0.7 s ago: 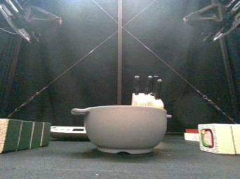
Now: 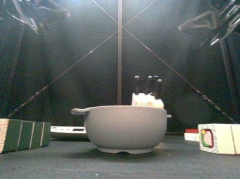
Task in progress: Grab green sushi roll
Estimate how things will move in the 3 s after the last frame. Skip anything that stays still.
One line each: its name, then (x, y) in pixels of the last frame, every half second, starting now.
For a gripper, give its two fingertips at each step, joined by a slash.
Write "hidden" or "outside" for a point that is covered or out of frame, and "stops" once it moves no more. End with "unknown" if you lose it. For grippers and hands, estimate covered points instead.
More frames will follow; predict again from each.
left gripper: (69, 13)/(68, 16) (66, 36)/(64, 37) (54, 67)/(51, 68) (45, 78)/(50, 76) (26, 97)/(46, 92) (13, 125)/(47, 119) (4, 138)/(37, 139)
right gripper: (179, 28)/(180, 30) (177, 31)/(178, 33) (174, 35)/(175, 37) (176, 42)/(178, 44) (177, 45)/(179, 48) stops

